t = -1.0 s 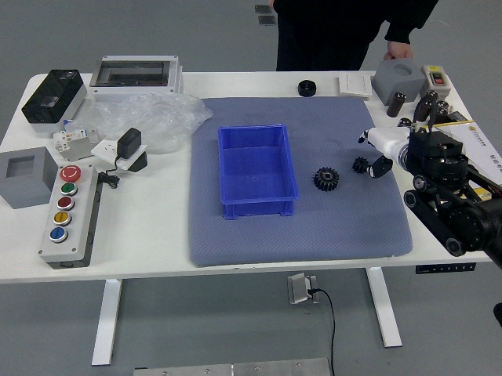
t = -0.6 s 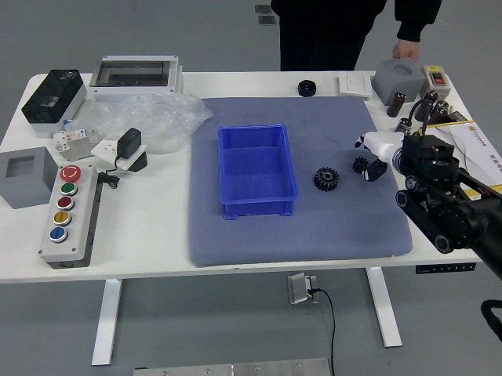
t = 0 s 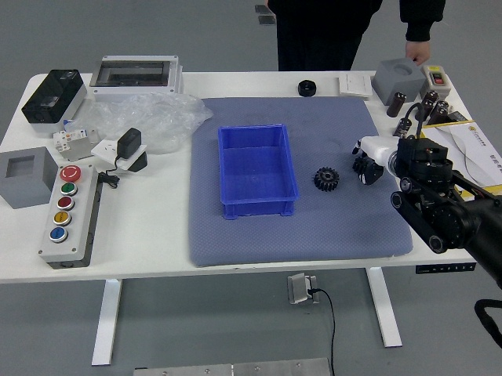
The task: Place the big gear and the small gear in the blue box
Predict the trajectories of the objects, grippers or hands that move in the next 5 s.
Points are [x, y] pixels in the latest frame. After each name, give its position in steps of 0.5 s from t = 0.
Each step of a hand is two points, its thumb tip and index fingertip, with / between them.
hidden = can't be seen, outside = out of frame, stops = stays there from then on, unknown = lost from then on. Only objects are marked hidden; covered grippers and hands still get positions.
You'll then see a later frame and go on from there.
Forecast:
small black gear: [361, 164] [361, 164] [362, 162] [365, 150] [370, 122] [298, 93] [256, 130] [252, 163] [250, 201] stops
white robot hand: [362, 179]/[354, 153] [362, 180]/[356, 159] [361, 175]/[358, 158] [365, 162]/[360, 145] [372, 136]/[366, 117] [304, 112]/[292, 86] [262, 147]/[249, 122] [256, 158]/[245, 124] [273, 155]/[268, 110] [312, 155]/[312, 115] [328, 174]/[327, 142]

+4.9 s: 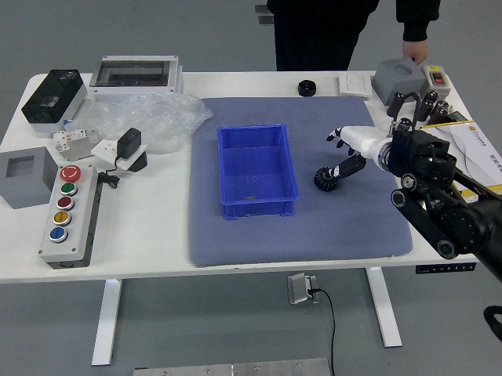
big black gear: [326, 179] [326, 179] [326, 179] [327, 179] [328, 178] [331, 171] [333, 144] [303, 122] [259, 141] [240, 178] [244, 185]
white robot hand: [329, 172]/[328, 139] [326, 183]/[322, 151] [323, 190]/[316, 161] [324, 192]/[319, 166] [324, 190]/[320, 167] [326, 180]/[324, 159] [330, 154]/[326, 131] [303, 135]/[296, 108] [260, 154]/[251, 127] [254, 160]/[249, 115] [297, 135]/[305, 93]

